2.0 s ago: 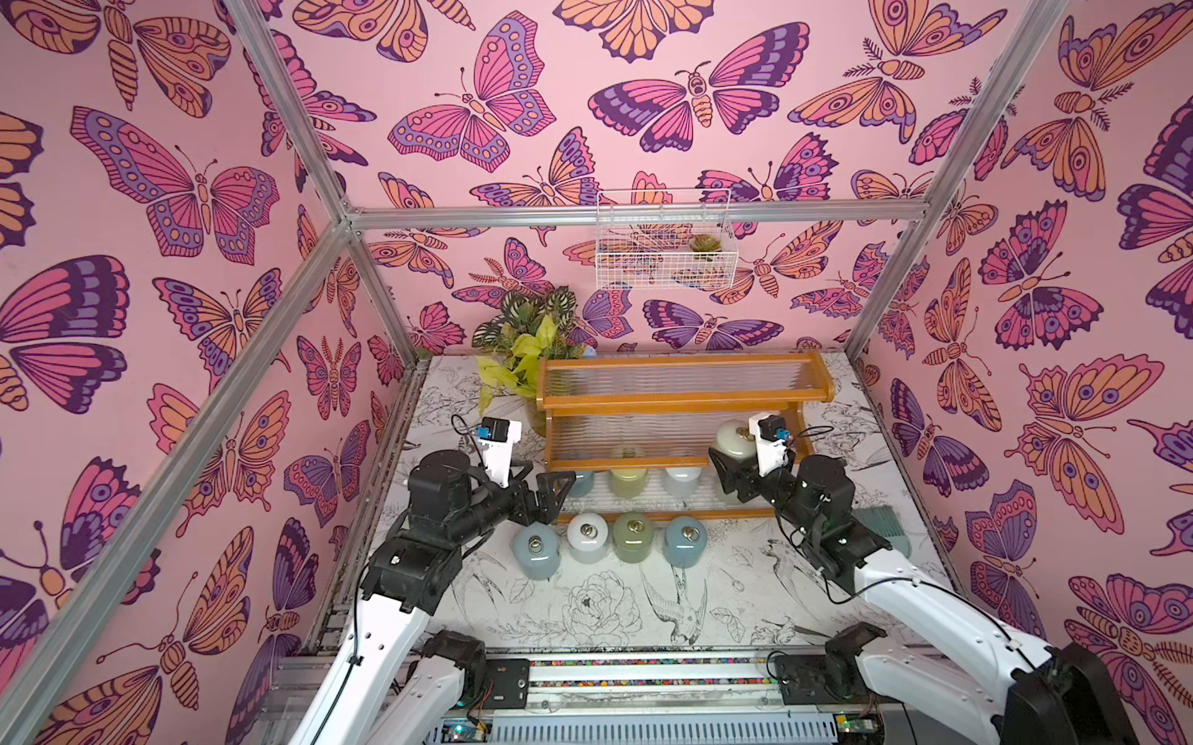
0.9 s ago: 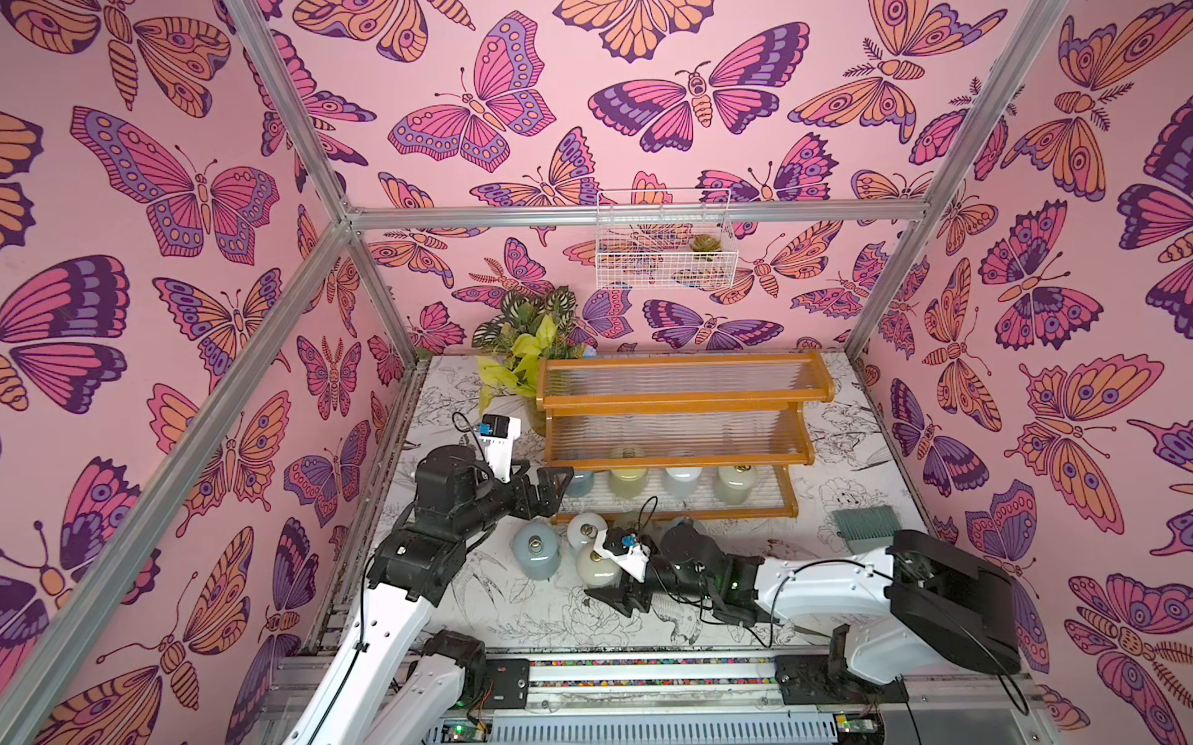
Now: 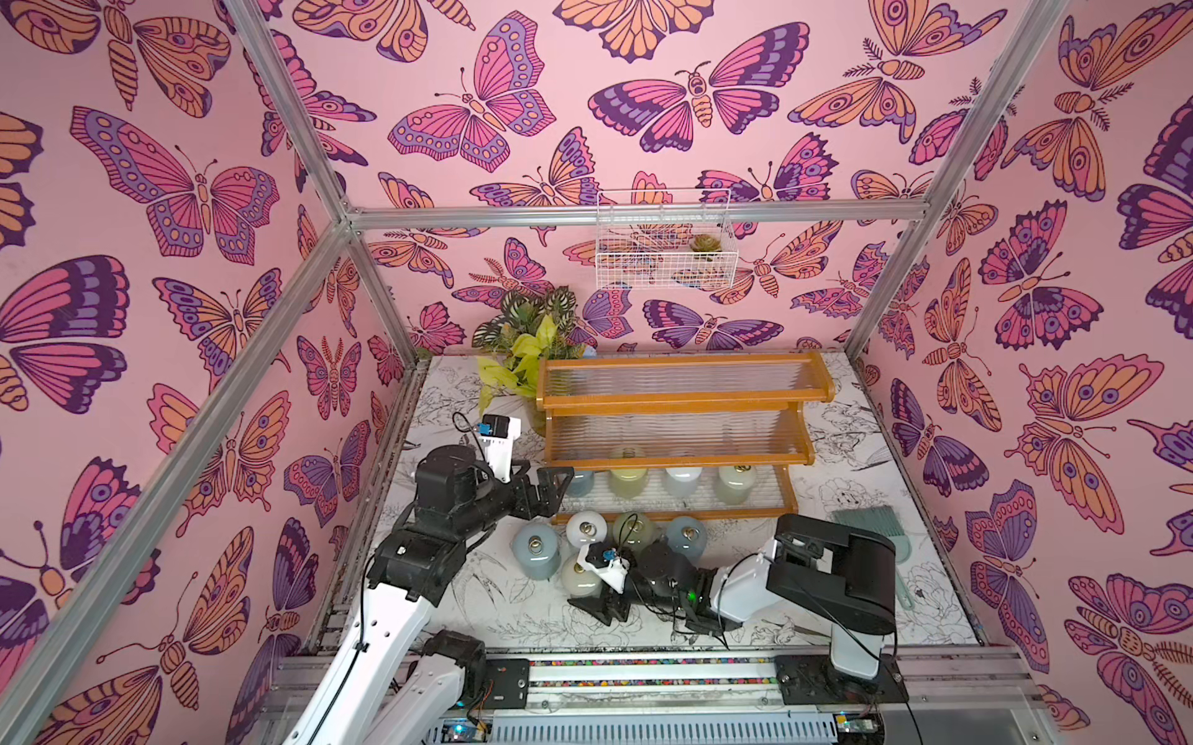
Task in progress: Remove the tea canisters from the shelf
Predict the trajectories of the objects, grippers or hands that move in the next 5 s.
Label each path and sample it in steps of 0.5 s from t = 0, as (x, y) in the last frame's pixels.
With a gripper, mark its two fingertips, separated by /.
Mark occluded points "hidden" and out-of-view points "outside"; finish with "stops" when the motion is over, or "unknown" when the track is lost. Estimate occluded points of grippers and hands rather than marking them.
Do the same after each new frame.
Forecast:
robot's right gripper: (570, 601)/(582, 561) (561, 601)/(575, 556) (558, 592)/(574, 540) (609, 510)/(647, 470) (701, 496)/(746, 486) (726, 494)/(775, 498) (712, 496)/(760, 497) (710, 477)/(757, 480) (712, 463)/(758, 469) stops

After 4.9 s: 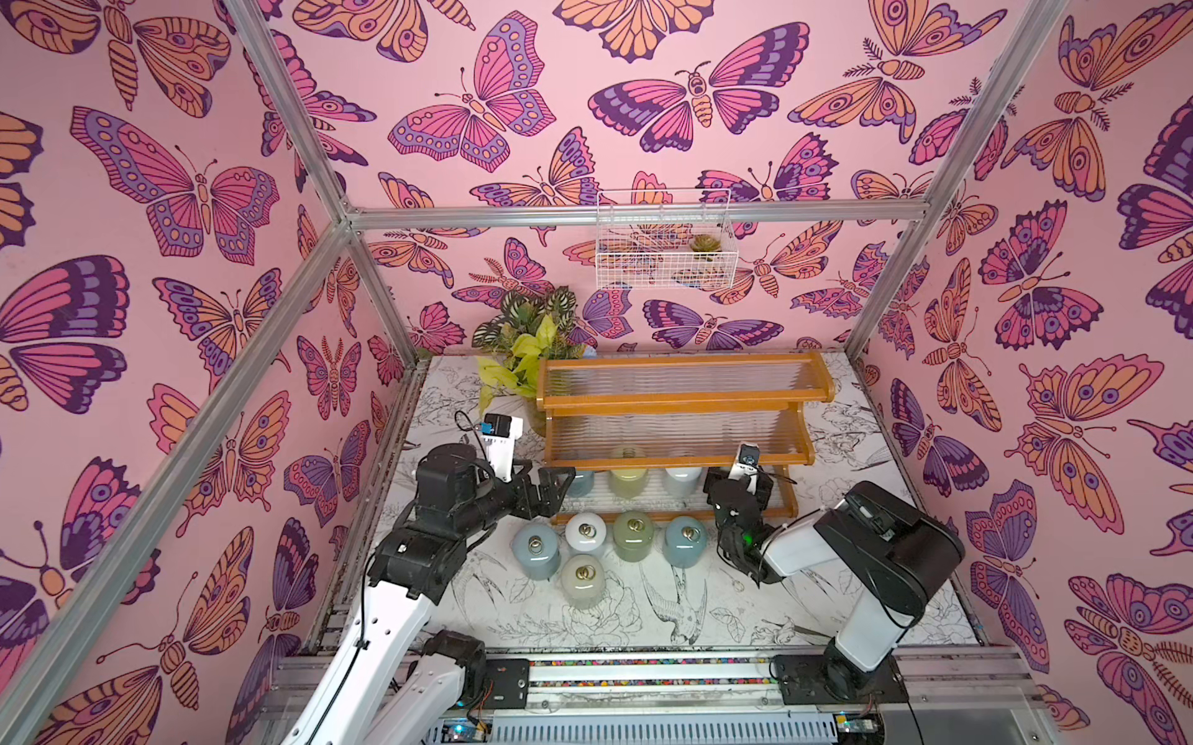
cream tea canister: (738, 482) (740, 489) (738, 505) (735, 533) (719, 543) (706, 548) stops
blue tea canister: (684, 540) (684, 540) (683, 542) (681, 542) (672, 544) (660, 548) stops
robot's right gripper: (719, 460)/(756, 467) (717, 467)/(755, 472) (711, 489)/(750, 488) (710, 513)/(749, 512) (698, 527)/(738, 525) (686, 531)/(730, 529) (693, 507)/(744, 508) (703, 480)/(751, 482) (692, 466)/(738, 465) (686, 455)/(731, 453) (680, 461)/(724, 458)

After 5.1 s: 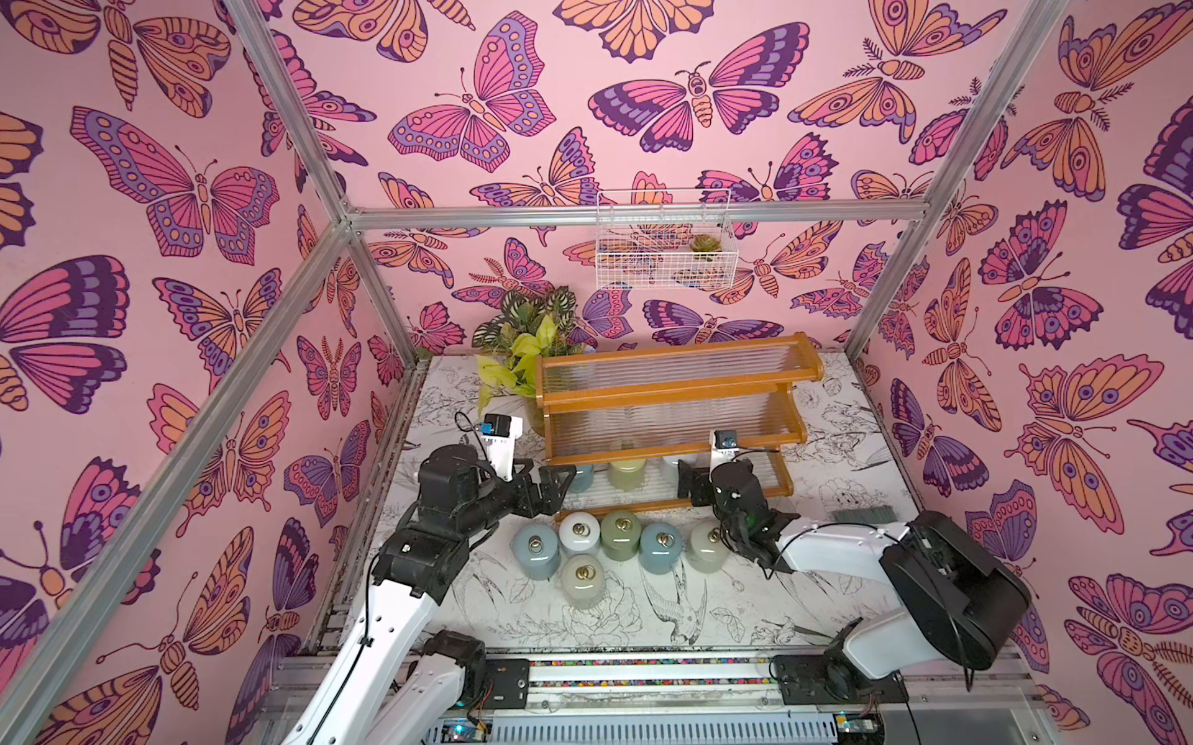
white tea canister: (678, 467) (678, 467) (679, 467) (681, 468) (689, 473) (717, 473) (749, 480) (761, 496) (761, 510) (769, 532) (772, 535)
robot's right gripper: (679, 463)/(723, 460) (665, 470)/(708, 461) (653, 458)/(696, 447) (660, 458)/(691, 450) (667, 464)/(701, 455) (694, 463)/(731, 458) (731, 477)/(771, 479) (733, 499)/(773, 503) (738, 503)/(777, 513) (759, 521)/(799, 533) (759, 513)/(810, 530)

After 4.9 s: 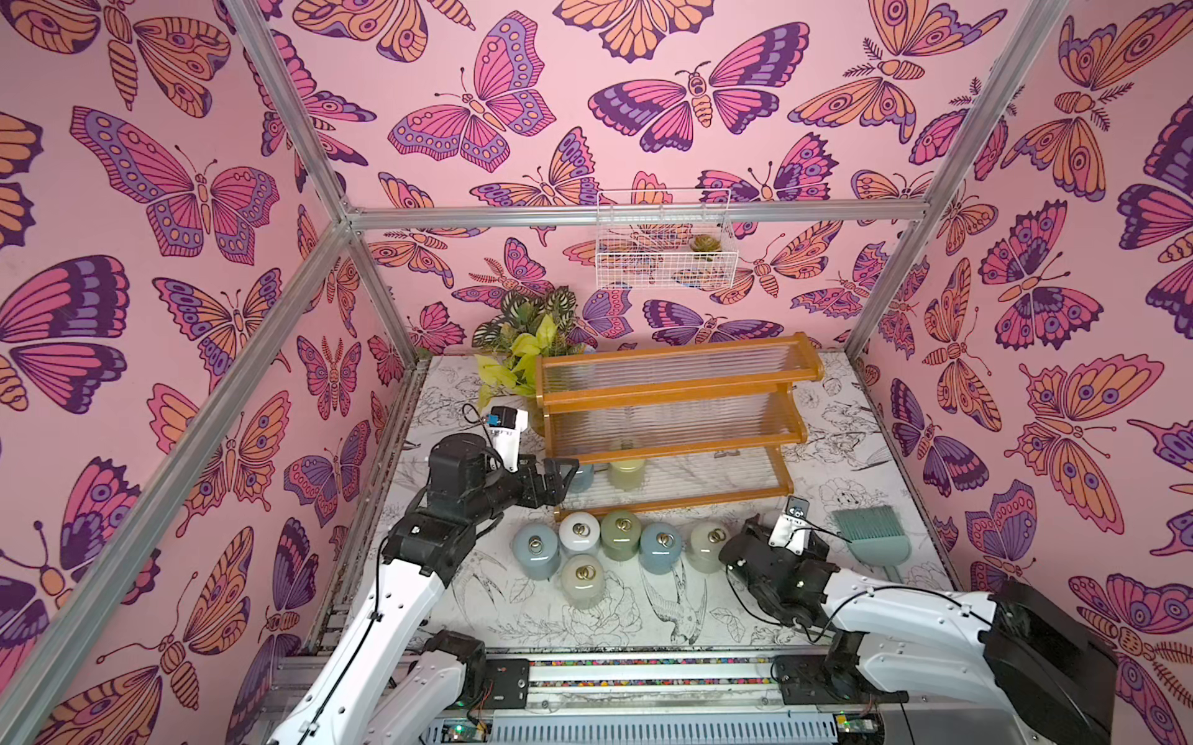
yellow-green tea canister: (626, 469) (626, 469) (626, 469) (626, 469) (626, 469) (628, 471) (649, 476) (693, 479) (726, 488) (739, 494) (743, 498)
robot's right gripper: (759, 517)/(809, 534) (736, 488)/(789, 497) (642, 482)/(685, 464) (613, 483)/(653, 462) (603, 469)/(644, 452) (606, 461)/(640, 449) (628, 468)/(663, 455) (677, 466)/(716, 459) (713, 481)/(754, 481) (721, 492)/(762, 497) (722, 488)/(762, 497)

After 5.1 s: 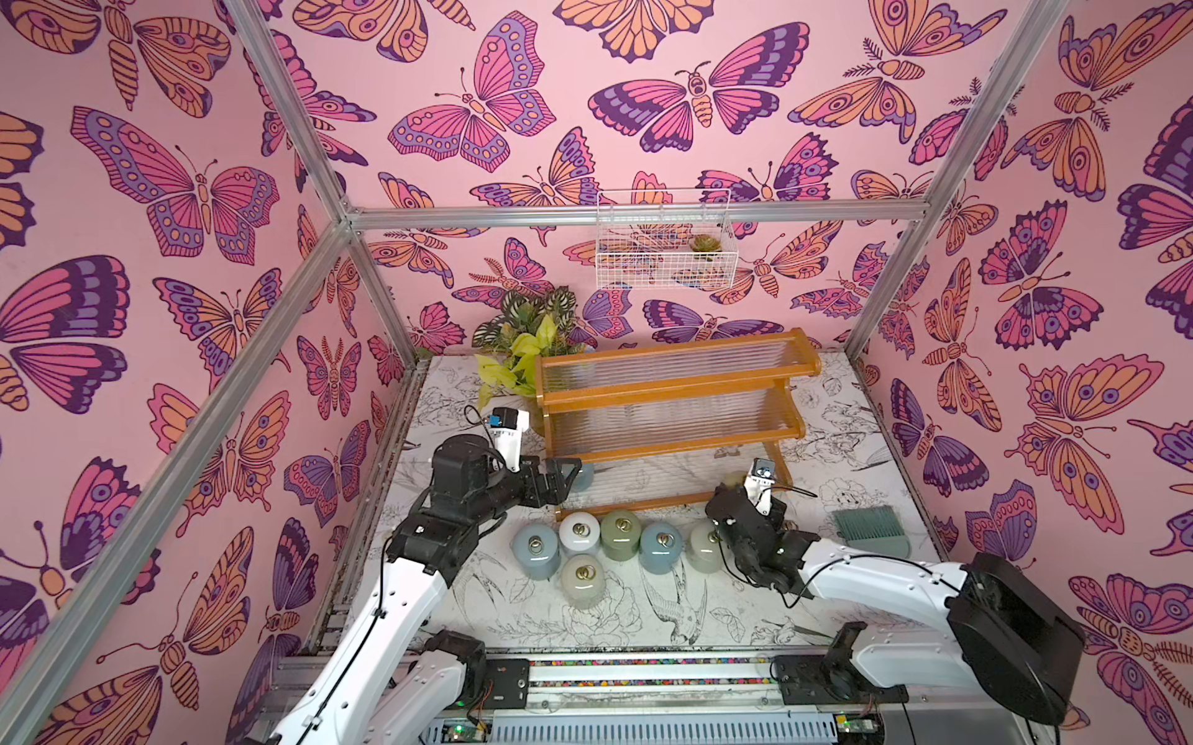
blue tea canister: (576, 475) (576, 475) (576, 475) (576, 475) (576, 475) (576, 475) (576, 475) (577, 475) (592, 481) (629, 478) (678, 473)
robot's right gripper: (723, 487)/(763, 497) (737, 500)/(777, 510) (736, 499)/(786, 511) (692, 471)/(742, 468) (595, 493)/(634, 467) (566, 485)/(603, 460) (553, 476)/(591, 452) (563, 466)/(593, 450) (572, 476)/(602, 457) (608, 472)/(640, 455) (665, 469)/(700, 456)

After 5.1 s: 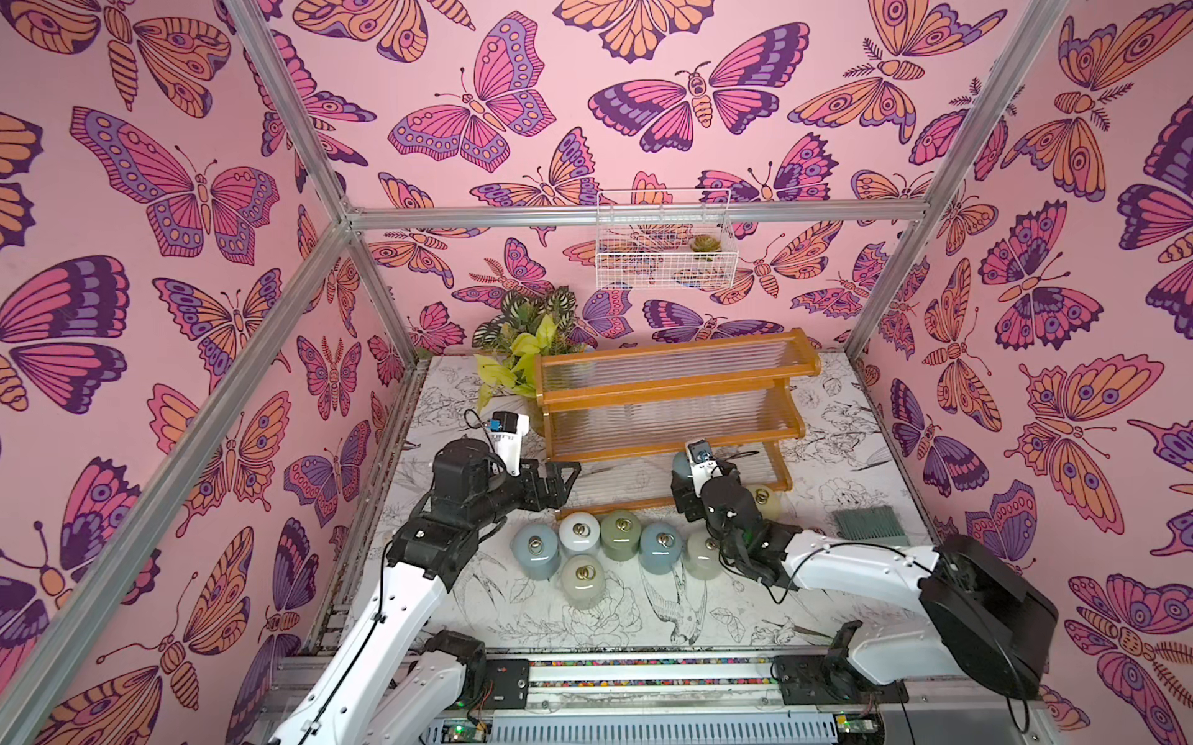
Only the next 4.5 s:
blue tea canister: (692, 471) (707, 484) (718, 501) (718, 507) (722, 507) stops
robot's left gripper: (538, 463)/(579, 466) (538, 463)/(579, 466) (539, 462)/(580, 465) (539, 461)/(580, 464) (539, 460)/(580, 463) (539, 459)/(580, 462) (532, 453)/(575, 455) (493, 458)/(543, 449) (437, 489)/(484, 462) (432, 490)/(478, 462)
robot's right gripper: (674, 472)/(710, 460) (693, 491)/(729, 481) (700, 503)/(737, 497) (697, 503)/(733, 499) (704, 502)/(741, 502) (707, 502)/(750, 503) (712, 493)/(762, 493) (789, 458)/(842, 474) (819, 470)/(869, 489) (795, 452)/(842, 464)

